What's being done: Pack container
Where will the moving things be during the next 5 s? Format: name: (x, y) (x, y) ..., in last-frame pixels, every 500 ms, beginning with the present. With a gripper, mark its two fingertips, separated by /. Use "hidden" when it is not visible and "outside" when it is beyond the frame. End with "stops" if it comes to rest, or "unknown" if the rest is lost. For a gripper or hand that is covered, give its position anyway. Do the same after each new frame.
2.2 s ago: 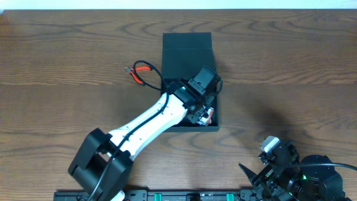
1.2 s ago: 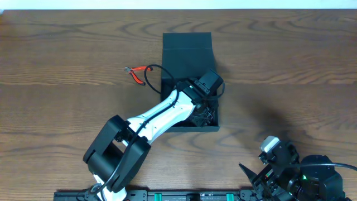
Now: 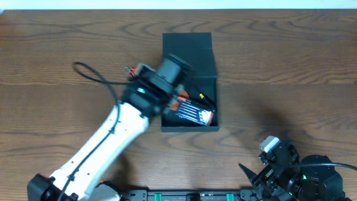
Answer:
red-handled pliers: (138, 74) hidden (138, 74) (138, 74) (138, 74) (137, 72) (135, 70) (138, 64) (165, 65) (189, 92) (189, 109)
robot's left gripper: (168, 97)/(181, 77) (119, 76)/(138, 54) (128, 95)/(146, 78) (131, 95)/(148, 78) (132, 91)/(142, 79) (136, 86)/(138, 83) (137, 85)/(137, 85) (136, 71)/(136, 71) (170, 68)/(171, 67) (193, 108)/(194, 108) (194, 119)/(195, 119)

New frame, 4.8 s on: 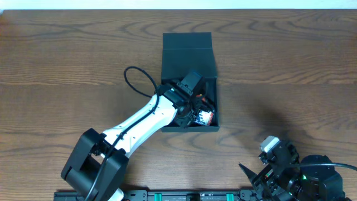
red-handled pliers: (192, 104) (184, 116) (182, 118) stops
robot's left gripper: (196, 116)/(196, 116) (193, 126)/(200, 118) (193, 124)/(200, 114) (185, 113)/(197, 101) (161, 93)/(186, 81) (146, 100)/(176, 99) (141, 112)/(172, 113) (142, 109)/(172, 107) (126, 71)/(127, 70) (135, 76)/(136, 76) (149, 79)/(149, 79)
robot's right gripper: (240, 165)/(265, 142) (240, 165)/(265, 142) (240, 165)/(265, 142) (240, 165)/(265, 142) (240, 165)/(265, 142) (240, 165)/(265, 142) (232, 155)/(256, 129) (234, 119)/(263, 103) (242, 59)/(256, 59) (238, 68)/(238, 68) (227, 75)/(227, 75)

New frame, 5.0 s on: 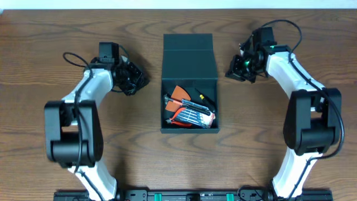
dark box with hinged lid: (190, 84) (190, 84) (190, 84) (190, 79) (189, 71) (189, 71) (190, 84) (190, 97) (191, 105) stops
robot's left gripper: (149, 79)/(149, 79) (157, 67)/(157, 66) (166, 69)/(166, 69) (167, 67)/(167, 67) (165, 64)/(166, 64) (160, 66)/(160, 66) (155, 86)/(155, 85) (131, 88)/(154, 84) (120, 92)/(147, 92) (110, 130)/(140, 137) (111, 147)/(141, 156)
robot's right gripper: (227, 75)/(227, 75) (223, 77)/(223, 77) (217, 74)/(217, 74) (211, 70)/(211, 70) (212, 58)/(212, 58) (213, 54)/(213, 54) (212, 77)/(212, 77) (205, 80)/(229, 71) (215, 97)/(239, 81) (236, 147)/(260, 121) (243, 163)/(268, 135)

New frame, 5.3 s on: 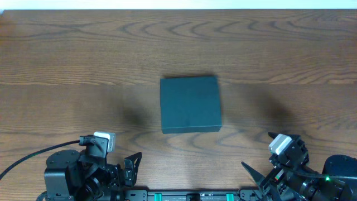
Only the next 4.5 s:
robot's left gripper: (111, 147)/(141, 156) (100, 127)/(133, 135) (97, 126)/(128, 129) (101, 129)/(130, 131) stops
robot's right gripper: (243, 163)/(268, 135) (243, 163)/(268, 135) (243, 163)/(268, 135) (243, 163)/(268, 135) (243, 163)/(268, 135) (243, 163)/(268, 135) (252, 138)/(283, 124) (246, 135)/(273, 128) (250, 134)/(278, 131) (250, 134)/(278, 131)

